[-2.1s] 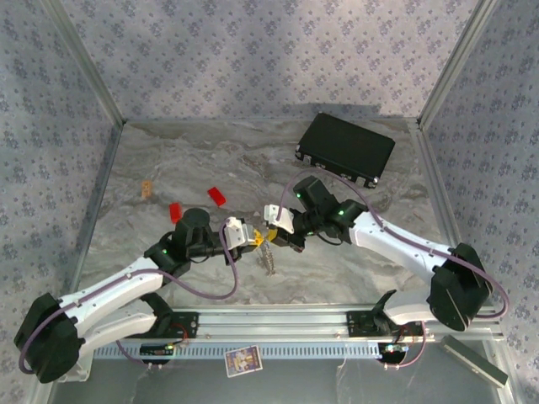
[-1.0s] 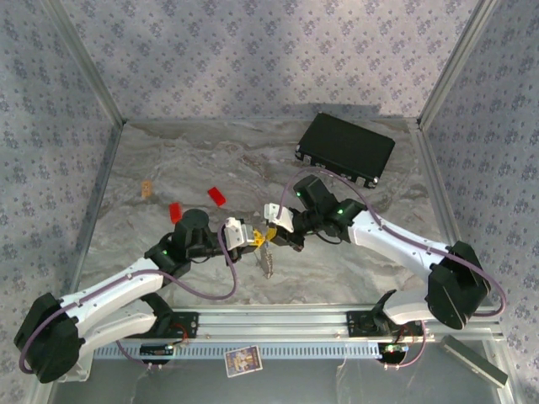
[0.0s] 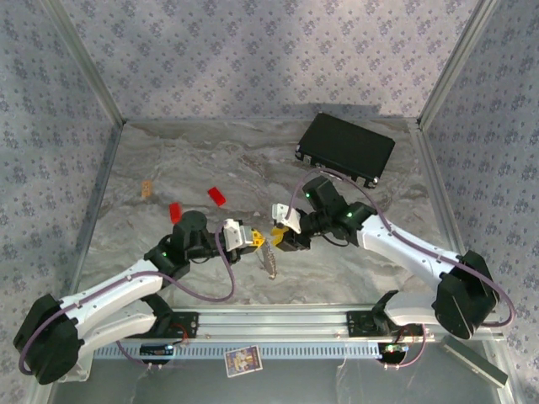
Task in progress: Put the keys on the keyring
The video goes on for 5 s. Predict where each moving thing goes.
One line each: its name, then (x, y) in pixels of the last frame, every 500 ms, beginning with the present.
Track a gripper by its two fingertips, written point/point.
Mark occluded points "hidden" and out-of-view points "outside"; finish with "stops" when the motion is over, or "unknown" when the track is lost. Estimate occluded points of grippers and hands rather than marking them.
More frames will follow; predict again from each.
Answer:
metal keyring plate with small rings: (266, 257) (266, 257) (266, 257) (266, 257) (264, 258) (269, 257) (268, 256) (268, 256) (267, 257) (258, 253) (246, 249)
key with blue tag: (268, 247) (269, 244) (268, 246) (268, 247) (268, 247) (269, 247) (268, 247) (268, 246) (269, 241) (261, 240) (249, 240)
robot's left gripper: (264, 240)/(264, 240) (264, 240)/(264, 240) (264, 241)/(264, 241) (264, 241)/(264, 241) (264, 243)/(264, 243) (264, 241)/(264, 242) (265, 241)/(265, 241) (264, 240)/(264, 240) (264, 239)/(264, 239) (260, 229)/(263, 240) (206, 192)/(222, 202)
robot's right gripper: (272, 243)/(273, 235) (270, 240)/(270, 240) (270, 244)/(270, 237) (269, 242)/(269, 242) (266, 243)/(266, 241) (270, 247)/(270, 240) (266, 246)/(266, 238) (266, 240)/(266, 240) (272, 238)/(272, 237) (276, 238)/(276, 238) (245, 238)/(245, 238)

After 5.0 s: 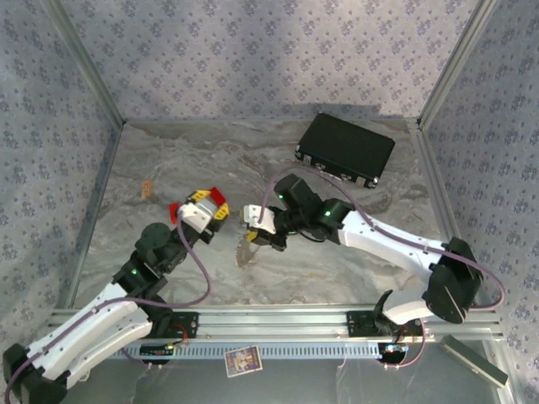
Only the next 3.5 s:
metal keyring plate with small rings: (248, 248) (222, 260) (252, 259) (260, 258) stops
key with blue tag: (250, 240) (231, 241) hidden hidden (295, 240) stops
robot's left gripper: (211, 193)/(225, 204) (171, 189)/(190, 193) (174, 194)/(192, 196) (173, 194)/(190, 196) (164, 193)/(181, 193) (147, 200)/(163, 197) (155, 201)/(170, 198) (154, 191)/(183, 189)
robot's right gripper: (248, 238)/(248, 237) (231, 239)/(231, 239) (275, 237)/(275, 237) (297, 240)/(298, 236) (322, 207)/(334, 194) (360, 188)/(376, 185) (364, 187)/(380, 185) (357, 199)/(374, 198)

